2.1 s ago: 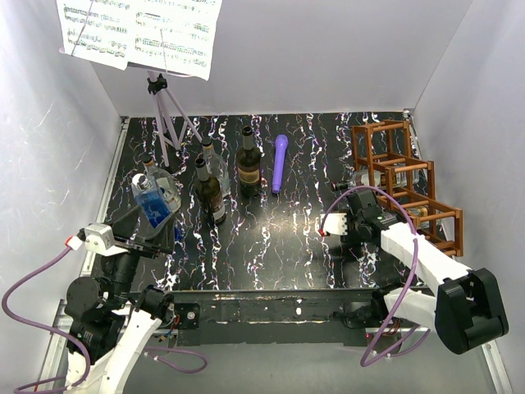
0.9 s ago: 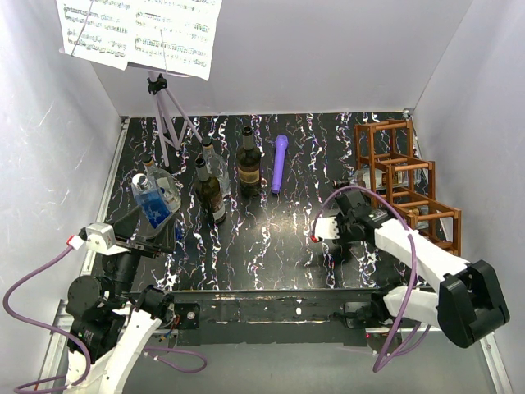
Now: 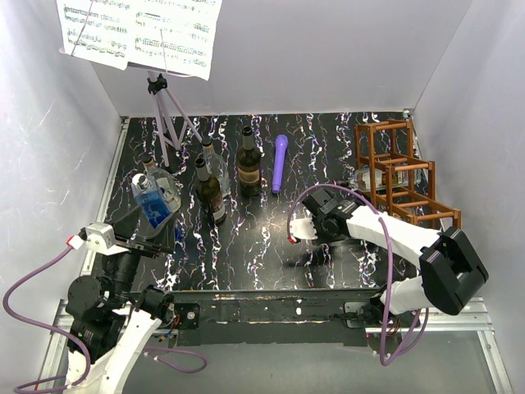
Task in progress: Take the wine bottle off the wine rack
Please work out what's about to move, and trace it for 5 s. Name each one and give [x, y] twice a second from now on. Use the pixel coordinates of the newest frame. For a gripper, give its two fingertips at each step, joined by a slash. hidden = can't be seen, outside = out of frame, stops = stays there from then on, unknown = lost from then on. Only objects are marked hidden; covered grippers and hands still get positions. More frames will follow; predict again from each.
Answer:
clear square glass bottle: [367, 229] [354, 230] [339, 231] [325, 231] [318, 227] [284, 217] [272, 211] [260, 206] [252, 202] stops
robot's right gripper: [339, 234]/[337, 225] [330, 235]/[328, 225] [317, 236]/[315, 226] [303, 239]/[302, 229] [295, 224]/[296, 213] [267, 202]/[273, 193] [244, 179]/[252, 173] [241, 175]/[250, 170] [233, 167]/[253, 160] [244, 149]/[274, 133] [306, 163]/[326, 138]

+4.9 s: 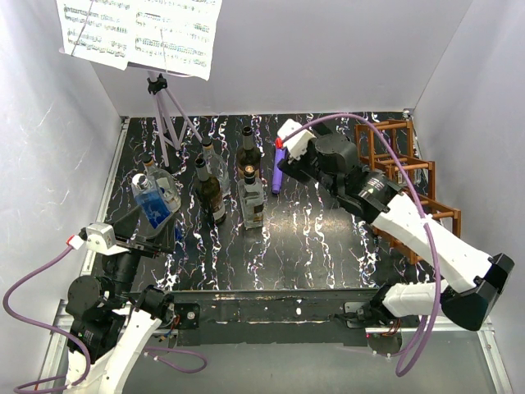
clear square glass bottle: [382, 178] [382, 178] [382, 178] [382, 178] [382, 178] [382, 178] [378, 179] [370, 180] [362, 181] [355, 181] [350, 182]
robot's right gripper: [297, 159]/[319, 134] [337, 184]/[343, 160] [346, 197]/[348, 176] [351, 194]/[353, 174] [351, 190]/[352, 174] [350, 187]/[350, 176] [348, 186]/[348, 177] [337, 190]/[336, 180] [327, 187]/[326, 178] [324, 189]/[322, 180] [319, 192]/[317, 183]

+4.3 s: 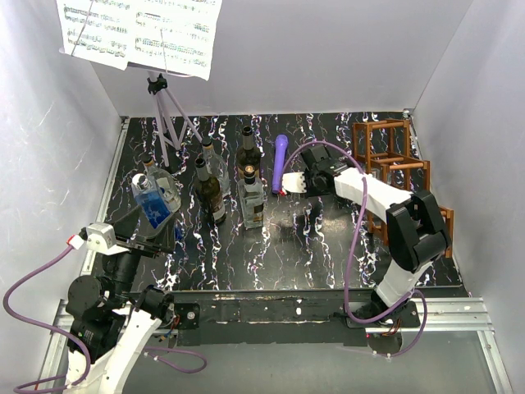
clear square glass bottle: [357, 181] [352, 182] [346, 183] [342, 184] [341, 181] [340, 179] [339, 178] [338, 175] [336, 174] [334, 175] [333, 177]
robot's right gripper: [325, 187]/[324, 178] [321, 190]/[320, 181] [315, 194]/[313, 185] [311, 196]/[308, 187] [314, 190]/[313, 180] [312, 186]/[311, 176] [308, 181]/[309, 172] [307, 179]/[308, 169] [305, 176]/[307, 166] [300, 176]/[302, 167] [301, 168]/[304, 158]

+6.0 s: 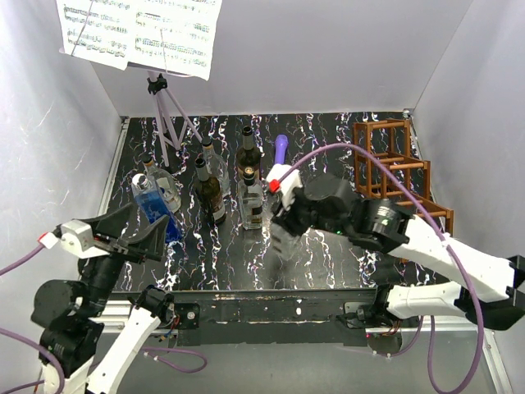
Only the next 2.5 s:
clear square glass bottle: [285, 235] [246, 242] [213, 243] stops
robot's left gripper: [134, 204]/[167, 216] [129, 216]/[160, 233] [128, 220]/[159, 237] [126, 218]/[157, 236] [134, 214]/[164, 231] [147, 214]/[175, 229]
robot's right gripper: [271, 219]/[277, 209] [209, 224]/[215, 215] [197, 224]/[204, 214] [190, 213]/[211, 189] [264, 204]/[291, 187] [304, 206]/[331, 193]

